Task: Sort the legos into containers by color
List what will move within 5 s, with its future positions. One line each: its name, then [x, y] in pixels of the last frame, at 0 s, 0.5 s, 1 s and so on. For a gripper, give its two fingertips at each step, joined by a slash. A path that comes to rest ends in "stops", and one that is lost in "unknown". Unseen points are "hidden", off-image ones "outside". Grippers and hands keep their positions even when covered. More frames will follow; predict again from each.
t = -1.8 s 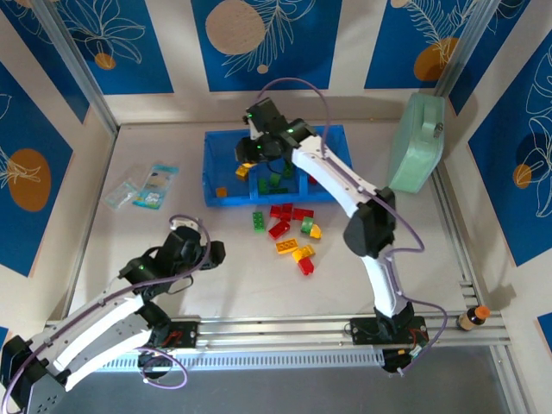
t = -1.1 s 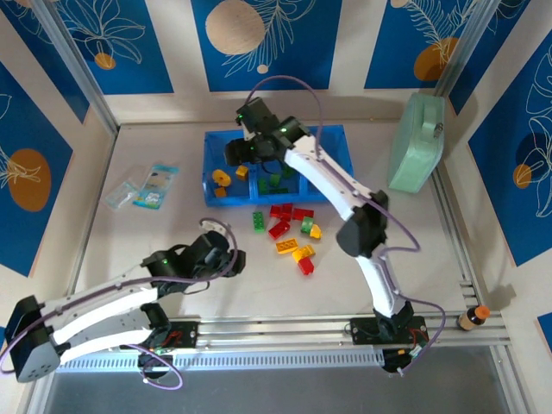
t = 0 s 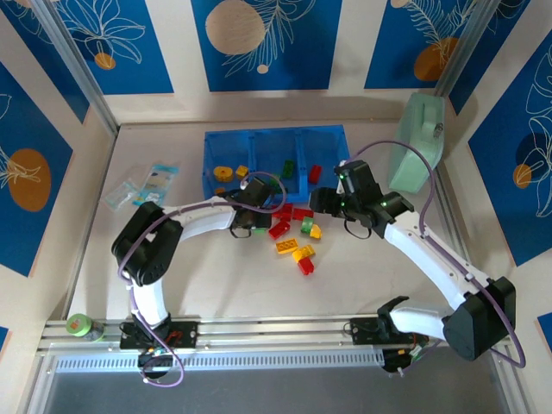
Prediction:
long green lego brick: [259, 223] hidden hidden [277, 179] [278, 179] [278, 179] hidden [279, 179] stops
curved red lego brick: [279, 229] [279, 229] [279, 229] [279, 230] [279, 230] [279, 231] [279, 218] [304, 187] [328, 178] [333, 183] [333, 182]
robot's left gripper: [249, 220]/[264, 220] [258, 207]/[264, 208] [270, 165]/[276, 165] [255, 154]/[276, 157] [221, 205]/[242, 207] [201, 241]/[221, 240] [202, 243]/[222, 242] [212, 245]/[231, 247] [231, 251]/[250, 256] [266, 252]/[284, 261] [298, 260]/[314, 271]
robot's right gripper: [316, 200]/[337, 203] [315, 203]/[335, 207] [317, 223]/[336, 226] [309, 231]/[332, 232] [275, 225]/[299, 222] [269, 227]/[291, 224] [278, 231]/[287, 229] [317, 168]/[326, 169] [311, 157]/[333, 158] [325, 177]/[349, 179] [341, 210]/[364, 214]

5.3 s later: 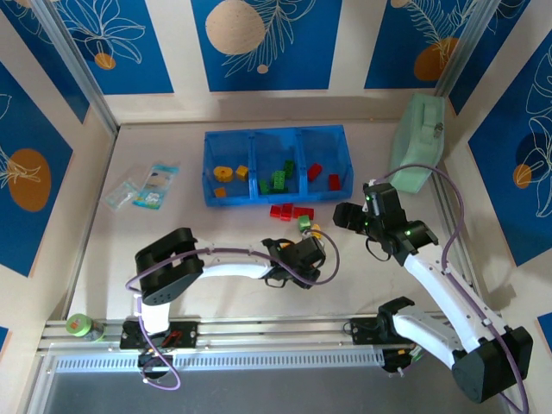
long yellow lego brick: [285, 248] [276, 240] [266, 232] [259, 226] stops
robot's left gripper: [296, 265]/[311, 276] [299, 267]/[306, 272] [302, 260]/[308, 264] [303, 251]/[321, 263] [298, 254]/[317, 263] [306, 254]/[315, 259] [312, 217]/[321, 221] [314, 170]/[324, 173] [306, 167]/[326, 172] [267, 191]/[288, 198] [229, 233]/[250, 236]
robot's right gripper: [341, 212]/[364, 217] [340, 212]/[363, 217] [340, 212]/[363, 217] [342, 213]/[364, 218] [348, 218]/[371, 224] [354, 218]/[376, 227] [360, 221]/[381, 231] [355, 225]/[376, 235] [345, 230]/[366, 237] [322, 231]/[343, 232] [311, 227]/[329, 227]

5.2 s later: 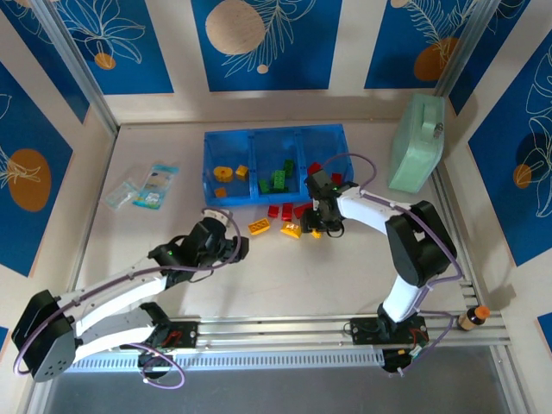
small yellow lego brick: [316, 230] [317, 233] hidden hidden hidden [238, 181] stops
robot's left gripper: [223, 239]/[244, 242] [221, 240]/[242, 242] [203, 252]/[224, 250] [207, 262]/[228, 260] [210, 264]/[230, 263] [210, 264]/[231, 263] [221, 262]/[242, 263] [222, 262]/[243, 263] stops
robot's right gripper: [308, 229]/[325, 227] [312, 234]/[321, 232] [298, 204]/[307, 203] [252, 189]/[260, 186] [227, 178]/[247, 172] [272, 191]/[292, 188] [309, 210]/[326, 211] [305, 217]/[320, 219] [302, 218]/[316, 219] [302, 226]/[316, 227] [304, 221]/[313, 221]

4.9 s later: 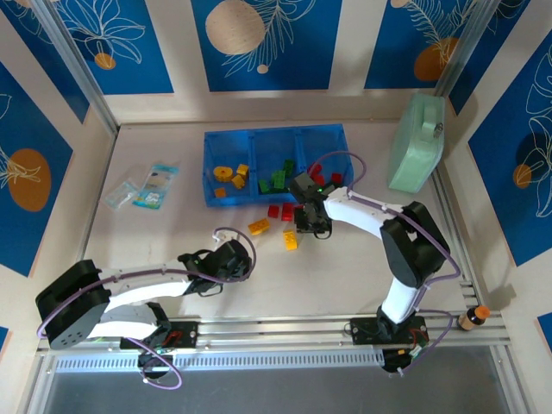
robot's left gripper: [225, 261]/[245, 263] [227, 257]/[247, 259] [223, 256]/[244, 258] [223, 256]/[243, 258] [229, 248]/[254, 251] [243, 228]/[267, 231] [251, 217]/[273, 222] [253, 221]/[273, 227] [256, 226]/[264, 228] [250, 220]/[258, 222] [227, 195]/[236, 195]
robot's right gripper: [306, 228]/[315, 228] [294, 188]/[303, 188] [289, 180]/[297, 179] [282, 174]/[299, 172] [292, 183]/[311, 181] [313, 205]/[333, 205] [320, 222]/[340, 224] [323, 229]/[344, 232] stops

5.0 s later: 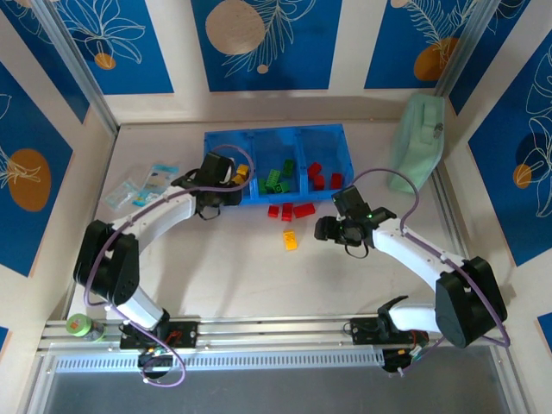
curved yellow lego brick: [290, 240] [290, 240] [290, 240] [290, 240] [290, 240] [290, 240] hidden hidden [235, 182] stops
robot's left gripper: [227, 194]/[236, 195] [224, 183]/[232, 183] [217, 177]/[238, 175] [208, 188]/[229, 187] [197, 219]/[218, 217] [194, 233]/[215, 230] [205, 256]/[225, 254] [210, 258]/[230, 256] [210, 258]/[230, 258] [224, 253]/[244, 254] [254, 224]/[272, 225]
robot's right gripper: [322, 232]/[342, 235] [317, 238]/[337, 240] [309, 243]/[330, 243] [290, 239]/[310, 237] [286, 245]/[303, 241] [286, 242]/[294, 239] [259, 207]/[267, 205] [241, 185]/[249, 183] [229, 177]/[250, 173] [269, 189]/[291, 187] [319, 224]/[340, 228]

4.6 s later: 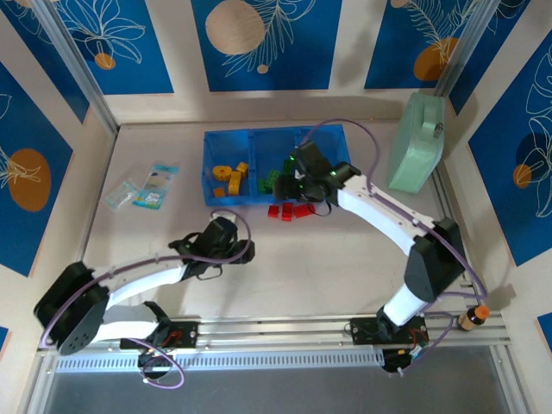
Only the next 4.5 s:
robot's left gripper: [230, 248]/[250, 249] [257, 221]/[275, 222] [264, 211]/[279, 213] [266, 211]/[279, 212] [261, 216]/[269, 217] [237, 200]/[245, 201] [222, 183]/[229, 182] [227, 179]/[235, 179] [272, 149]/[279, 150] [308, 154]/[315, 156]
robot's right gripper: [281, 192]/[302, 192] [323, 220]/[344, 225] [333, 220]/[353, 227] [335, 221]/[355, 228] [335, 220]/[354, 227] [332, 221]/[351, 227] [331, 221]/[350, 228] [330, 222]/[350, 228] [344, 221]/[364, 230] [355, 230]/[374, 240]

